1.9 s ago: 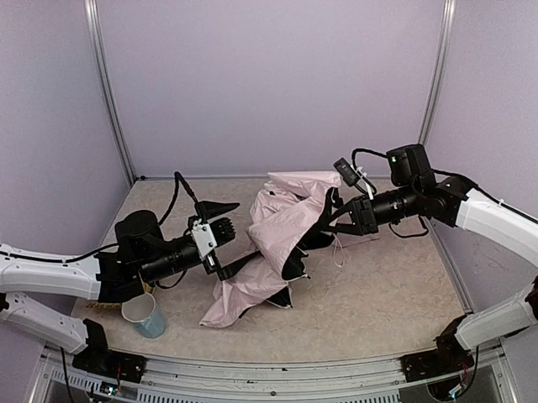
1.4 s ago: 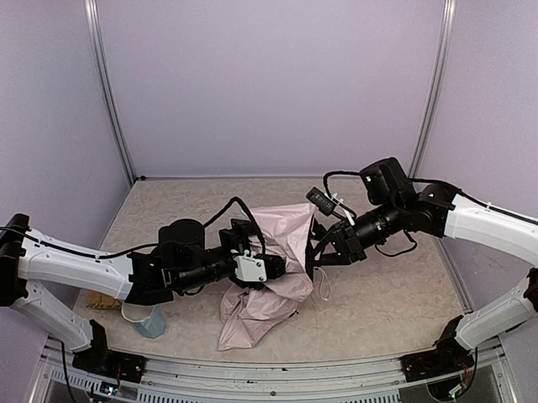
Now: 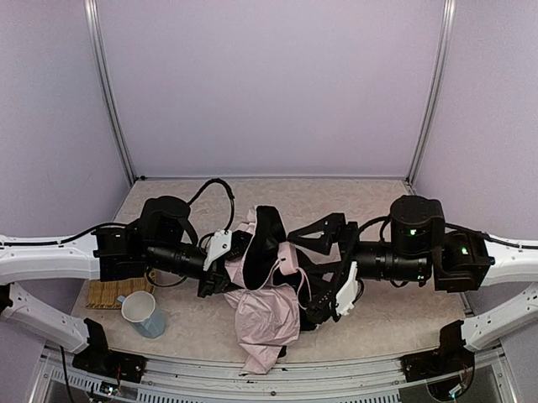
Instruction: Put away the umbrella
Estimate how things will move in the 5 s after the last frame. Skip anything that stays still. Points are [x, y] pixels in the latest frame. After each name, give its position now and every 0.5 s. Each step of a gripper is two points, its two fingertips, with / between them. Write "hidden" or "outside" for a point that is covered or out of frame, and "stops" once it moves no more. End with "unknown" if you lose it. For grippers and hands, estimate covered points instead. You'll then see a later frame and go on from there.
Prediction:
pink and black folding umbrella: [271, 285] [268, 275] [266, 264] [272, 221] [228, 160] [229, 158] [248, 151] [269, 126] [281, 147] [256, 158] [267, 230]
robot's left gripper: [257, 271]/[257, 283] [259, 278]/[258, 289] [259, 257]/[257, 293] [183, 174]/[209, 206] [195, 191]/[218, 218] [257, 250]/[262, 304] [301, 258]/[306, 296] [291, 312]/[291, 312] [279, 352]/[279, 352] [292, 333]/[292, 334] [303, 253]/[303, 253]
robot's right gripper: [301, 271]/[290, 236] [285, 263]/[279, 253] [285, 265]/[281, 255] [334, 189]/[340, 175] [356, 105]/[359, 90] [344, 78]/[341, 63] [350, 70]/[347, 54] [377, 44]/[377, 32] [345, 56]/[351, 53] [338, 58]/[342, 52] [350, 156]/[343, 133]

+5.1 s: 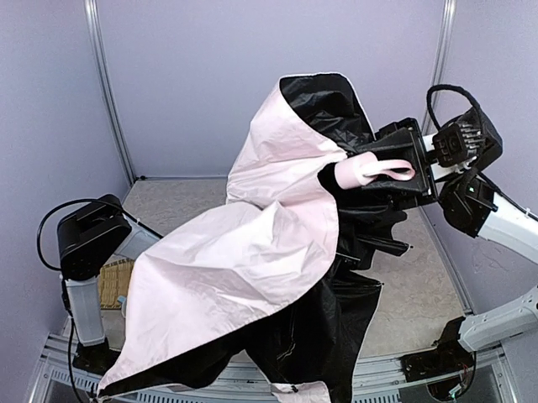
pink and black folding umbrella: [273, 252] [280, 244] [289, 242] [303, 251] [295, 282] [297, 289] [307, 292] [287, 297] [275, 298] [272, 298] [268, 276]
robot's left gripper: [306, 235]/[306, 235] [282, 221]/[290, 250] [236, 161]/[258, 188] [191, 149]/[224, 158] [227, 193]/[254, 209] [247, 248]/[271, 266] [255, 273]/[273, 291] [300, 287]/[312, 319] [250, 236]/[269, 264] [242, 258]/[262, 281] [235, 261]/[253, 284]
robot's right gripper: [358, 182]/[351, 157] [362, 205]/[359, 180] [323, 206]/[323, 187] [301, 232]/[300, 207] [265, 307]/[262, 255] [340, 259]/[363, 251] [333, 298]/[352, 296] [281, 212]/[298, 208] [320, 248]/[336, 243] [298, 290]/[307, 287] [293, 273]/[296, 272]

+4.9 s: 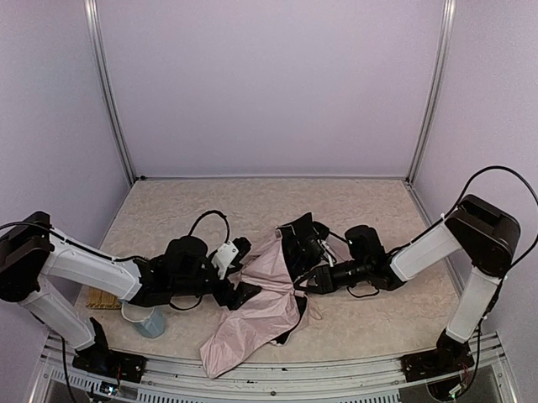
pink and black folding umbrella: [269, 298] [268, 215] [269, 184] [267, 197] [268, 239] [273, 278] [276, 291] stops
robot's left gripper: [242, 267]/[260, 289] [221, 233]/[242, 259] [232, 227]/[254, 252] [271, 225]/[271, 226] [273, 219]/[274, 220] [271, 231]/[273, 234] [235, 202]/[258, 211] [235, 191]/[259, 208] [261, 292]/[265, 339] [289, 277]/[293, 295] [285, 277]/[285, 277]
robot's right gripper: [295, 285]/[298, 284] [300, 185]/[301, 180] [308, 189]/[306, 181] [303, 209]/[299, 200] [299, 276]/[297, 265] [294, 316]/[293, 306] [295, 329]/[296, 322] [300, 324]/[301, 320] [297, 322]/[298, 319] [293, 325]/[294, 321] [292, 326]/[293, 322]

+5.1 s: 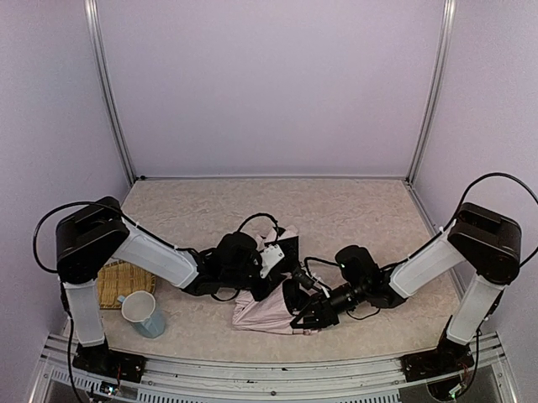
pink and black folding umbrella: [276, 295] [276, 295] [276, 295] [277, 294] [277, 289] [283, 296] [290, 307] [293, 308] [295, 306] stops
robot's left gripper: [284, 279]/[284, 279] [284, 284]/[284, 284] [284, 285]/[284, 285] [285, 286]/[285, 286] [264, 255]/[275, 267] [219, 236]/[235, 258] [252, 302]/[256, 341] [274, 316]/[273, 340] [276, 322]/[276, 335] [275, 325]/[276, 337] [268, 320]/[268, 331]
robot's right gripper: [292, 326]/[293, 322] [298, 322]/[308, 311] [273, 332]/[282, 296] [273, 327]/[273, 303] [271, 324]/[272, 314] [278, 334]/[279, 328] [284, 338]/[283, 335] [283, 335]/[283, 333] [292, 311]/[299, 295] [301, 299]/[305, 296] [262, 296]/[266, 293]

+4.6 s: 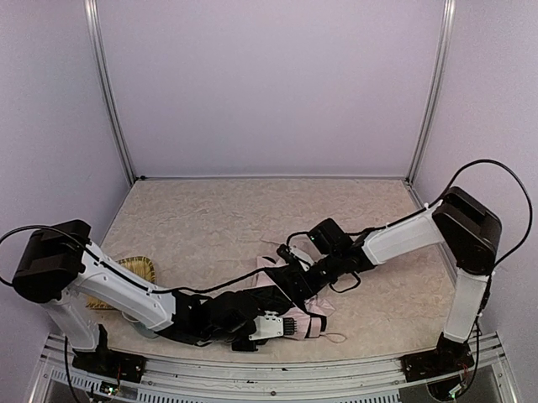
pink and black folding umbrella: [292, 302] [295, 302] [298, 301] [296, 301] [294, 301] [290, 300] [287, 305] [286, 312] [291, 312] [294, 312] [295, 309]
robot's left gripper: [271, 323]/[272, 335] [270, 319]/[271, 330] [282, 324]/[283, 333] [282, 324]/[282, 330] [281, 322]/[281, 328] [276, 312]/[277, 325] [238, 259]/[244, 286] [250, 318]/[249, 355] [273, 306]/[265, 340] [274, 311]/[271, 324] [280, 310]/[280, 322]
robot's right gripper: [285, 295]/[285, 295] [261, 294]/[269, 288] [301, 266]/[313, 254] [308, 333]/[311, 301] [303, 331]/[302, 299] [298, 325]/[298, 312] [293, 332]/[293, 321] [289, 339]/[290, 332] [288, 336]/[288, 332] [294, 331]/[295, 322] [310, 295]/[315, 273]

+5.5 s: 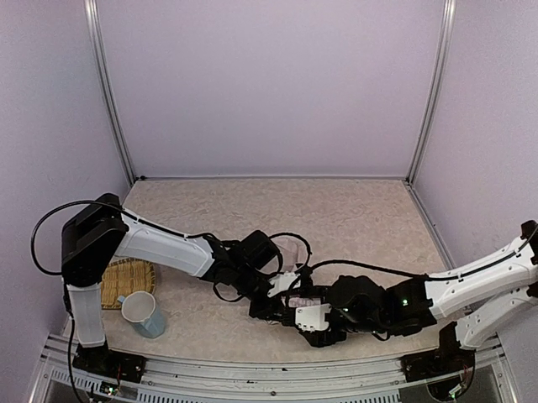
pink and black folding umbrella: [296, 306] [295, 308] [294, 314] [293, 322] [295, 325] [300, 321] [304, 315] [304, 314] [300, 314] [296, 313] [292, 310]
robot's left gripper: [287, 314]/[287, 324] [287, 319]/[286, 328] [269, 303]/[268, 332] [239, 280]/[242, 314] [270, 311]/[265, 349] [284, 312]/[281, 332] [286, 313]/[285, 327] stops
robot's right gripper: [301, 330]/[303, 296] [305, 325]/[305, 302] [299, 325]/[299, 313] [296, 339]/[296, 329] [292, 342]/[291, 336] [295, 340]/[297, 325] [306, 306]/[316, 274] [333, 274]/[351, 266] [340, 304]/[343, 304] [303, 308]/[303, 308] [298, 307]/[298, 307]

